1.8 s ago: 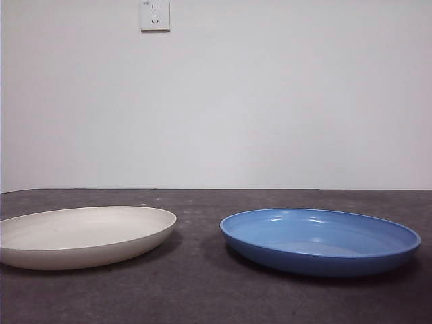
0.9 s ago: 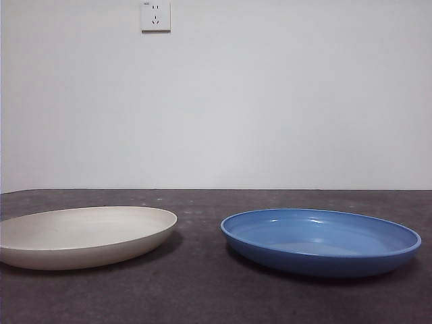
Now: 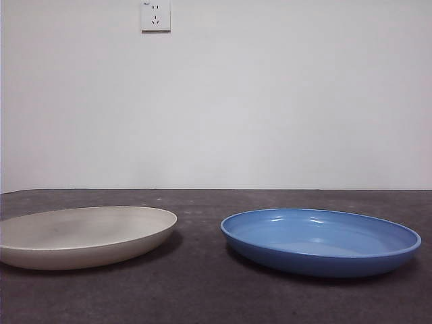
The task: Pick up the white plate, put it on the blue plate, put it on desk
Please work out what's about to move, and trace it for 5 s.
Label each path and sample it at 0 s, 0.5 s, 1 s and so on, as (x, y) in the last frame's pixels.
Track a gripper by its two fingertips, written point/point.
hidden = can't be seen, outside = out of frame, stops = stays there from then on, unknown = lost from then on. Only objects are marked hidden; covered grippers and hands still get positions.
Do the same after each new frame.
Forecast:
white plate: (83, 238) (83, 238) (83, 238) (83, 238) (83, 238) (83, 238) (83, 238) (83, 238) (91, 230) (105, 215) (170, 179)
left gripper: outside outside (28, 10)/(0, 31) (20, 19)/(0, 44) outside (52, 141)/(0, 169) (55, 188)/(0, 216) (61, 201)/(0, 229) (34, 216)/(13, 221) (36, 207)/(25, 207) (97, 173)/(86, 173)

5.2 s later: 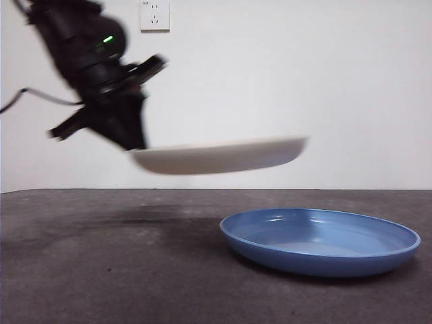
white plate: (219, 156) (302, 175) (324, 206) (323, 224) (312, 228) (308, 227) stops
blue plate: (320, 242) (320, 242) (320, 242) (319, 243) (313, 242) stops
left gripper: (143, 151)/(134, 151) (218, 170)/(209, 170) (238, 198)/(228, 198) (237, 213)/(227, 212) (257, 188)/(221, 205) (273, 130)/(213, 163) (268, 55)/(204, 83) (263, 0)/(200, 7) outside outside outside

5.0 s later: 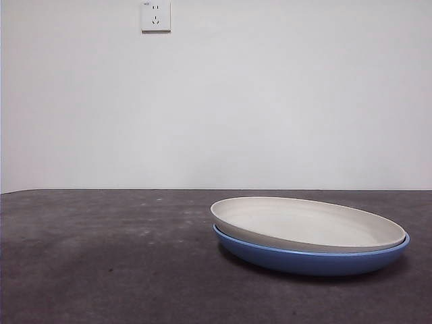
white plate: (308, 227) (308, 227) (308, 227) (308, 227) (308, 227) (308, 227) (303, 227) (293, 221) (269, 203) (200, 195) (196, 217)
blue plate: (311, 242) (311, 242) (311, 242) (311, 242) (311, 242) (311, 242) (307, 242) (296, 235) (272, 217) (202, 210) (198, 232)
right gripper: outside outside (360, 79)/(423, 117) (337, 162)/(400, 200) (332, 192)/(392, 225) (339, 213)/(387, 234) (361, 226)/(384, 232) (360, 224)/(375, 223) (338, 206)/(354, 204) (279, 200)/(292, 199) (272, 224)/(286, 223)

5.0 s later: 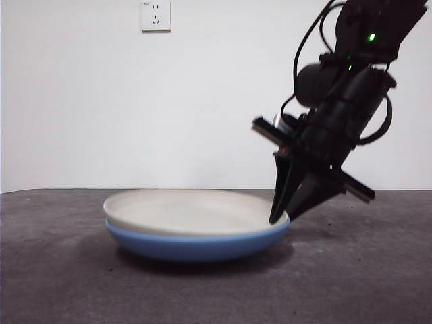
white plate: (196, 217) (198, 225) stops
right gripper: (272, 223)/(286, 223) (274, 229)/(289, 229) (267, 176)/(318, 202) (311, 40)/(380, 80) outside outside outside outside outside outside outside

